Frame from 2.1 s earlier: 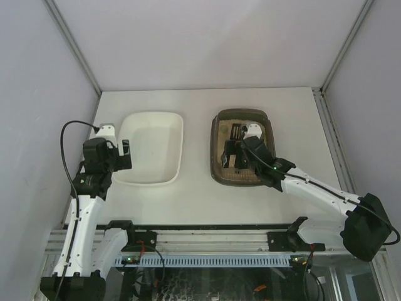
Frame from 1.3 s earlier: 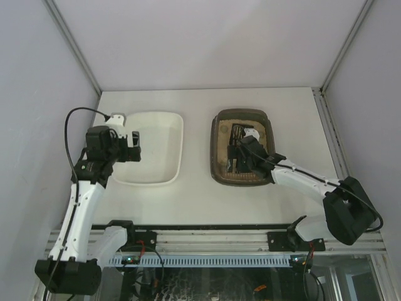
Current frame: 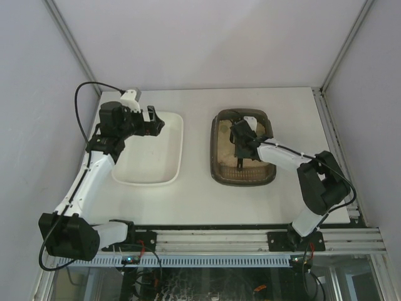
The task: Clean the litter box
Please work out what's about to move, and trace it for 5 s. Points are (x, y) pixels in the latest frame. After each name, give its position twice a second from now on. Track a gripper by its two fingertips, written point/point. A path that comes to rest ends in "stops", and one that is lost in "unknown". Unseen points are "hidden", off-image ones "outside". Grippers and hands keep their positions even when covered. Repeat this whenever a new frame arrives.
black slotted litter scoop: (241, 138) (239, 136) (234, 138) (229, 142) (229, 140) (231, 135) (233, 130) (238, 133) (246, 138) (241, 137) (237, 132)
robot's left gripper: (144, 120)/(164, 123) (192, 113)/(204, 115) (219, 125)/(229, 126) (225, 126)/(230, 127) (228, 131)/(228, 131) (228, 118)/(228, 119) (228, 119)/(228, 119) (211, 109)/(224, 109) (199, 119)/(215, 109) (203, 129)/(216, 117) (203, 127)/(216, 115)
robot's right gripper: (240, 153)/(243, 153) (239, 149)/(242, 149) (235, 152)/(239, 152) (231, 156)/(234, 155) (231, 160)/(239, 160) (232, 159)/(237, 161) (232, 157)/(233, 157) (248, 156)/(250, 157) (245, 158)/(247, 159) (241, 156)/(243, 157) (233, 149)/(235, 150)

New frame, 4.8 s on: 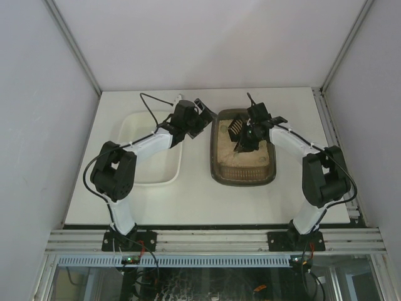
black slotted litter scoop: (239, 133) (234, 129) (234, 129) (244, 140) (248, 140) (249, 140) (247, 141) (232, 142) (187, 144) (168, 149) (172, 148)
grey-green litter clump: (224, 129) (224, 129) (225, 129) (234, 137) (239, 134) (242, 134) (241, 139) (228, 144) (183, 148) hidden (155, 156)
robot's left gripper: (203, 129)/(217, 116) (202, 125)/(215, 112) (198, 126)/(211, 114) (189, 129)/(205, 122) (162, 127)/(181, 125) (146, 139)/(166, 136) (143, 140)/(163, 138) (103, 117)/(125, 112) (90, 124)/(112, 117) (89, 128)/(109, 120) (91, 129)/(111, 120)
robot's right gripper: (236, 151)/(238, 151) (227, 152)/(229, 152) (226, 154)/(228, 155) (235, 162)/(236, 163) (240, 167)/(241, 168) (238, 158)/(238, 159) (238, 163)/(238, 163) (228, 163)/(229, 163) (181, 162)/(183, 161) (187, 178)/(188, 176) (188, 173)/(190, 171)

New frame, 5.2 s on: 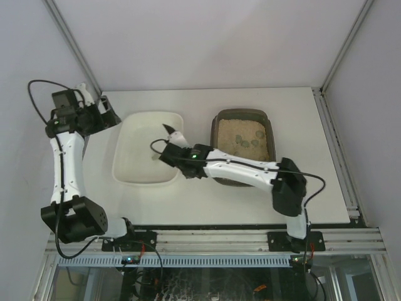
black slotted litter scoop: (175, 144) (248, 138) (248, 139) (246, 137) (240, 136) (242, 140) (248, 146) (252, 144) (253, 141) (249, 141) (240, 142)
grey-green litter clump: (238, 139) (238, 139) (238, 139) (238, 139) (234, 140) (235, 142) (238, 143) (244, 139) (248, 140) (245, 141) (238, 140)
robot's left gripper: (100, 128)/(120, 120) (173, 120)/(191, 115) (206, 137)/(223, 128) (208, 134)/(224, 124) (207, 132)/(223, 122) (201, 133)/(218, 126) (175, 124)/(195, 123) (154, 132)/(174, 134) (154, 134)/(173, 137) stops
robot's right gripper: (194, 167)/(196, 165) (246, 162)/(249, 162) (248, 166)/(250, 167) (245, 161)/(247, 162) (236, 163)/(238, 163) (236, 165)/(238, 165) (239, 168)/(241, 169) (243, 164)/(243, 165) (240, 165)/(240, 166) (233, 164)/(233, 165) (236, 162)/(236, 163)

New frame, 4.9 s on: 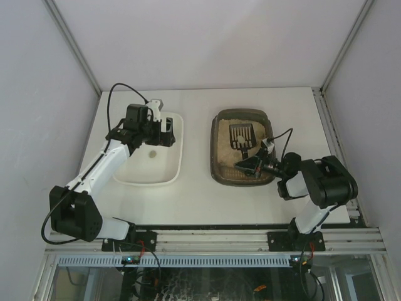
black slotted litter scoop: (242, 142) (220, 137) (184, 130) (176, 147) (198, 142) (259, 143) (255, 148) (253, 143) (249, 139) (253, 140) (255, 143)
grey-green litter clump: (241, 140) (212, 135) (176, 131) (171, 159) (172, 170) stops
grey-green litter clump: hidden (244, 144) hidden (244, 144) (244, 144) (244, 144) (244, 144) (242, 143) (240, 141) (244, 137) (246, 135)
robot's left gripper: (155, 137)/(174, 140) (139, 131)/(156, 131) (104, 137)/(122, 130) (105, 149)/(123, 141) (126, 139)/(146, 137) (186, 129)/(204, 123) (202, 142)/(219, 134) (203, 139)/(219, 130) (202, 136)/(219, 128) (194, 128)/(212, 123) (161, 121)/(180, 121)
robot's right gripper: (235, 163)/(235, 164) (217, 162)/(218, 163) (176, 161)/(178, 161) (192, 172)/(194, 170) (219, 154)/(221, 154) (255, 169)/(257, 170) (254, 174)/(257, 174) (250, 168)/(252, 168) (240, 165)/(242, 166) (244, 164)/(245, 165) (243, 168)/(244, 169)

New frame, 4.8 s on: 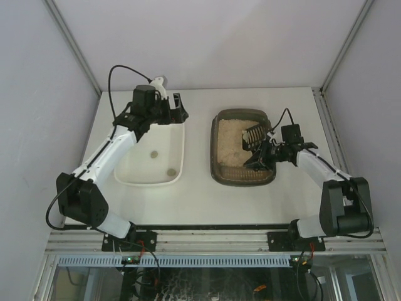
black slotted litter scoop: (255, 142) (254, 144) (248, 142) (239, 142) (236, 140) (206, 131) (178, 145) (176, 150) (205, 148) (236, 147) (257, 144)
grey-green litter clump: (246, 135) (247, 135) (243, 135) (233, 134) (236, 138) (203, 126) hidden (173, 176) stops
robot's left gripper: (168, 116)/(188, 115) (149, 137)/(168, 140) (152, 148)/(169, 154) (152, 150)/(169, 155) (152, 150)/(169, 155) (103, 128)/(124, 127) (100, 140)/(119, 135) (102, 140)/(120, 135) (138, 126)/(155, 122) (176, 120)/(193, 113) (180, 125)/(196, 117)
robot's right gripper: (244, 165)/(245, 167) (240, 168)/(241, 169) (234, 168)/(234, 169) (229, 165)/(229, 166) (227, 163)/(226, 164) (202, 163)/(203, 163) (187, 174)/(189, 173) (197, 173)/(199, 171) (248, 157)/(250, 157) (258, 171)/(261, 171) (263, 172)/(265, 172)

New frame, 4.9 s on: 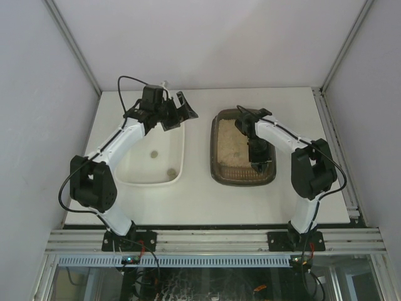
black slotted litter scoop: (258, 144) (255, 139) (254, 138) (254, 136) (253, 137) (252, 140) (252, 142) (248, 141) (243, 143) (239, 146) (228, 143)
grey-green litter clump: hidden hidden hidden (245, 138) (244, 137) (242, 134) (245, 133) (247, 133) (243, 140) (234, 143) (222, 136)
robot's left gripper: (180, 124)/(196, 116) (177, 125)/(194, 117) (177, 125)/(194, 117) (178, 126)/(194, 118) (177, 127)/(194, 120) (172, 135)/(190, 131) (147, 142)/(164, 147) (142, 156)/(159, 163) (147, 160)/(162, 169) (149, 162)/(164, 171) (137, 159)/(154, 164)
robot's right gripper: (262, 173)/(265, 173) (257, 167)/(259, 167) (248, 166)/(250, 167) (241, 162)/(243, 163) (239, 167)/(241, 168) (236, 174)/(237, 176) (234, 166)/(235, 167) (238, 160)/(238, 161) (229, 168)/(229, 169) (228, 169)/(228, 170) (222, 172)/(222, 173)

